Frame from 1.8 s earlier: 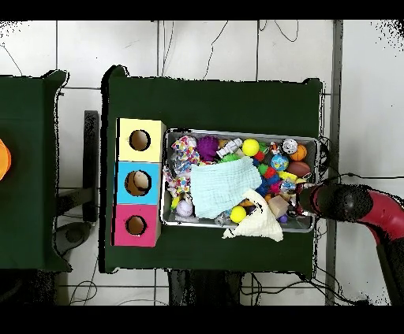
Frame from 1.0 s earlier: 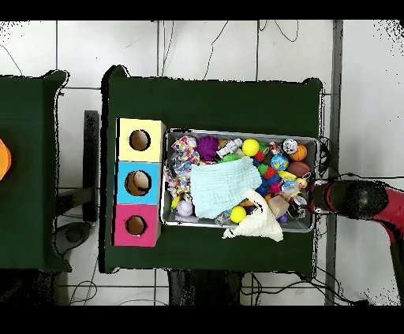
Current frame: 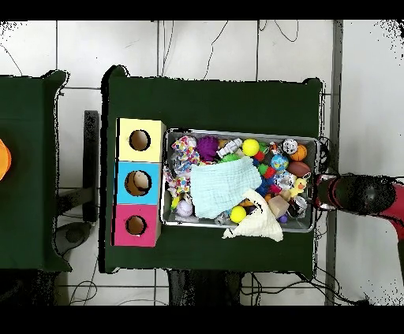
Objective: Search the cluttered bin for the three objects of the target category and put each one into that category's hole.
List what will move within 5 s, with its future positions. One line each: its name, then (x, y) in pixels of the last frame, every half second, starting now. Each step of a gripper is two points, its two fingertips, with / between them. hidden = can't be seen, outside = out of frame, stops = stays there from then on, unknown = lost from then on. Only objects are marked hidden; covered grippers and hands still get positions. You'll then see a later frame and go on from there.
gripper: (308, 198)/(308, 186) (301, 194)/(301, 182) (293, 190)/(294, 178) (295, 186)/(295, 175) (295, 188)/(295, 176) (297, 190)/(297, 179) stops

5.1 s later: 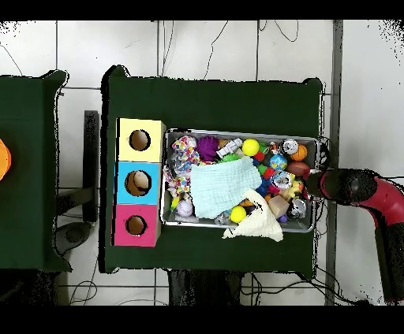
yellow plush toy: (294, 190) (294, 190) (294, 190) (294, 190) (294, 190) (294, 190) (294, 190) (293, 190) (293, 190) (296, 191) (305, 193)
gripper: (295, 191)/(295, 180) (295, 191)/(295, 180) (295, 191)/(296, 180) (295, 191)/(296, 180) (295, 191)/(296, 180) (295, 191)/(296, 180) (295, 191)/(296, 180) (295, 185)/(295, 184) (295, 185)/(295, 184) (296, 186)/(296, 184) (305, 189)/(305, 187)

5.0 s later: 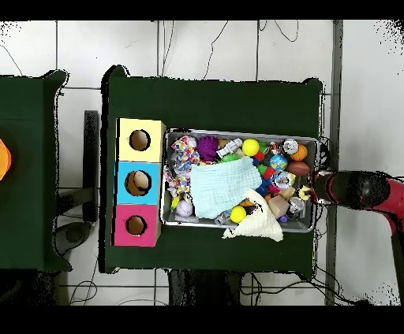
yellow plush toy: (305, 193) (319, 197) (324, 209) (318, 229) (304, 248) (283, 265) (258, 271) (234, 270) (208, 283) (204, 275) (190, 273)
gripper: (305, 189)/(305, 187) (320, 192)/(320, 190) (325, 206)/(325, 204) (318, 225)/(318, 223) (306, 243)/(307, 242) (288, 262)/(289, 261) (262, 270)/(263, 269) (242, 266)/(244, 265) (211, 282)/(212, 281) (209, 275)/(211, 275) (196, 273)/(198, 273)

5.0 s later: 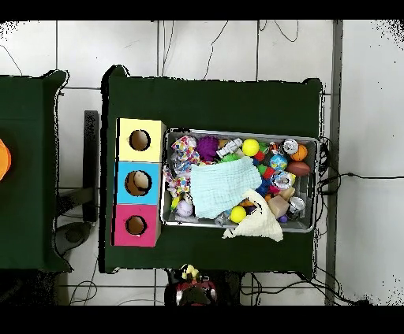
yellow plush toy: (190, 273) (179, 275) (165, 281) (149, 291) (138, 301) (137, 307) (135, 302) (132, 298) (129, 294) (124, 292) (119, 283)
gripper: (194, 272)/(196, 272) (184, 275)/(186, 275) (171, 281)/(173, 281) (154, 290)/(156, 290) (141, 304)/(143, 304) (142, 308)/(144, 308) (140, 302)/(141, 302) (137, 298)/(138, 298) (134, 294)/(136, 294) (128, 294)/(130, 294) (124, 282)/(125, 283)

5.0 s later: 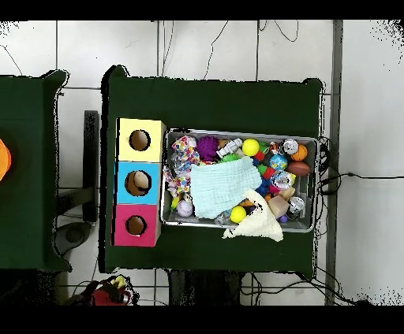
yellow plush toy: (119, 283) (116, 274) (117, 280) (124, 268) (134, 244) (139, 231) (137, 228) (134, 226) (134, 226) (138, 226) (137, 224)
gripper: (124, 284)/(125, 284) (121, 274)/(123, 275) (121, 284)/(123, 285) (128, 270)/(130, 271) (142, 242)/(144, 243) (146, 229)/(147, 230) (143, 222)/(145, 223) (136, 222)/(137, 223) (137, 224)/(138, 224) (145, 225)/(146, 225) (145, 224)/(146, 225)

